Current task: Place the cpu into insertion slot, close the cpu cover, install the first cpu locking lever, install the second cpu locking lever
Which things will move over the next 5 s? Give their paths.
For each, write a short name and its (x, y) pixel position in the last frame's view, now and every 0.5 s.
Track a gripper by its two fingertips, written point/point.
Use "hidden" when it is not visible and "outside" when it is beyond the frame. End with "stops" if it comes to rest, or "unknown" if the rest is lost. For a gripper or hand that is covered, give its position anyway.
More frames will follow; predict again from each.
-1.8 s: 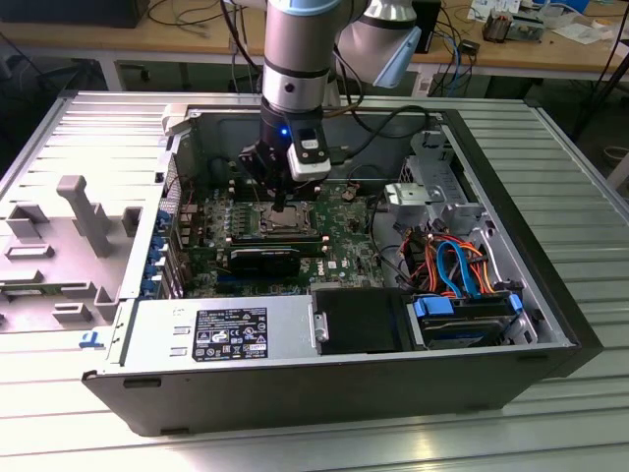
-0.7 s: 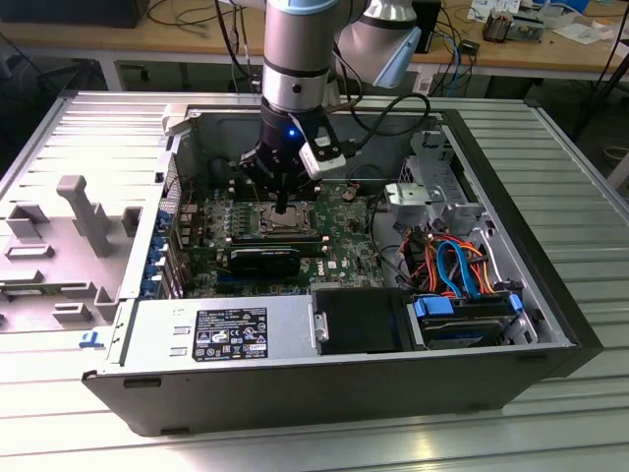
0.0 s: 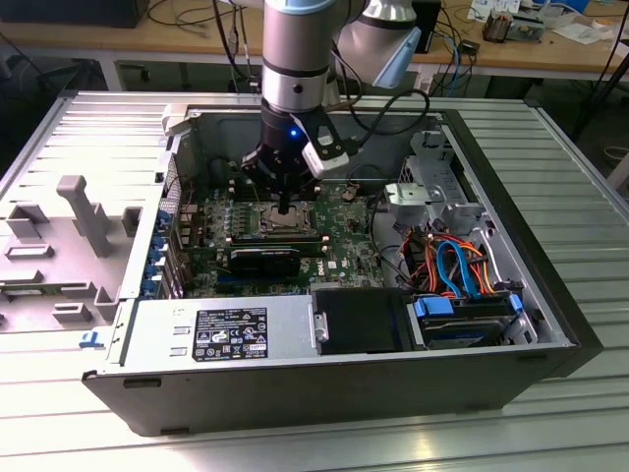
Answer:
gripper: (284, 209)/(284, 209) (288, 210)/(287, 210) (288, 210)/(287, 210) (288, 208)/(287, 208) (281, 207)/(281, 207) (271, 207)/(271, 207) (266, 206)/(265, 206) (261, 203)/(261, 203) (256, 201)/(256, 201) (249, 197)/(249, 197) (247, 193)/(247, 193)

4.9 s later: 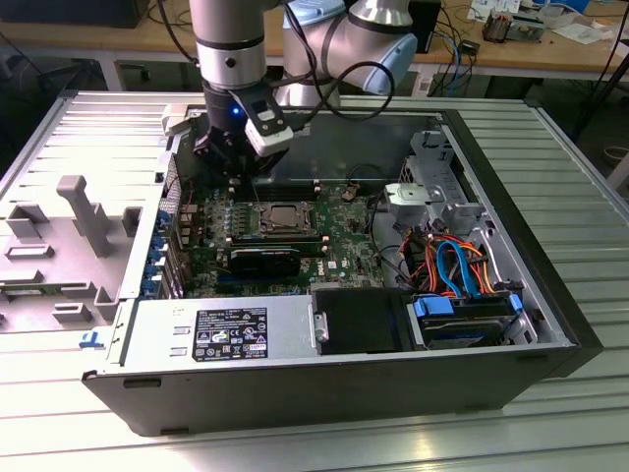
gripper: (247, 194)/(247, 194) (245, 189)/(245, 190) (241, 185)/(240, 185) (240, 181)/(240, 181) (241, 175)/(240, 175) (241, 174)/(241, 174) stops

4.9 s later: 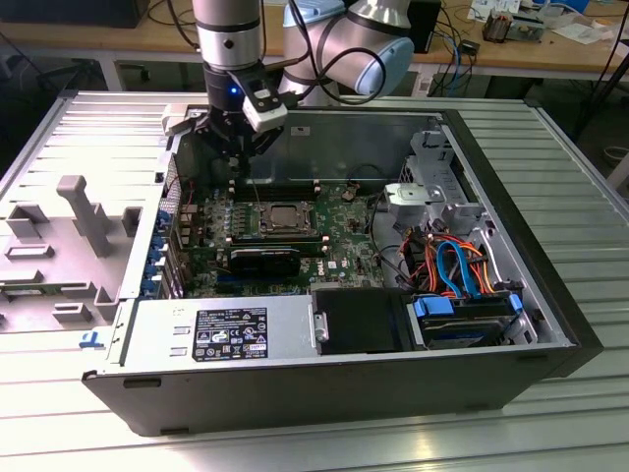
metal cpu locking lever: (257, 192) (257, 191) (257, 191) (258, 191) (258, 190) (258, 190) (262, 190) (267, 191) (272, 192) stops
gripper: (246, 174)/(245, 174) (246, 174)/(246, 174) (247, 174)/(247, 174) (250, 174)/(249, 174) (252, 174)/(252, 174) (253, 175)/(252, 175) (253, 175)/(253, 175) (255, 175)/(255, 175) stops

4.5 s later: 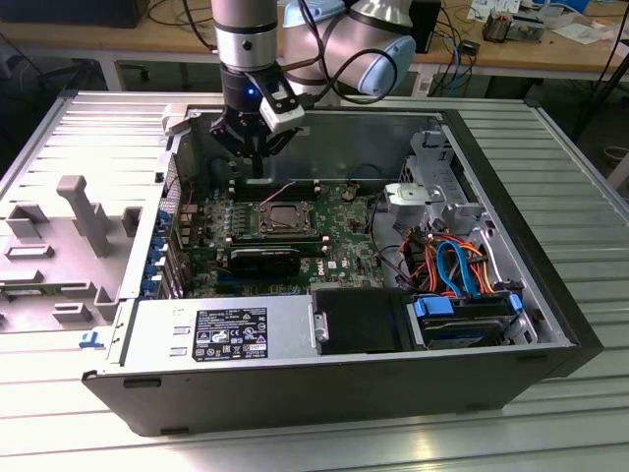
gripper: (259, 175)/(258, 175) (260, 175)/(259, 175) (260, 175)/(260, 175) (261, 176)/(260, 176) (261, 177)/(261, 177) (261, 179)/(261, 179) (262, 181)/(261, 181) (265, 187)/(264, 187) stops

